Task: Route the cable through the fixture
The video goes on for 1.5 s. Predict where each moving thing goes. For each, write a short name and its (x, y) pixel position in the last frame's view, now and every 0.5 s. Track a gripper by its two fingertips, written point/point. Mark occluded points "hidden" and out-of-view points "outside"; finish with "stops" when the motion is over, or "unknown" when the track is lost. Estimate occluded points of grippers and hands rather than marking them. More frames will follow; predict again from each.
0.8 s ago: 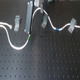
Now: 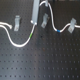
white cable with colored tape: (35, 20) (34, 20) (33, 21) (32, 21)
robot gripper: (47, 7)/(47, 5) (45, 8)/(46, 6) (43, 12)/(44, 10) (42, 15)/(42, 13)

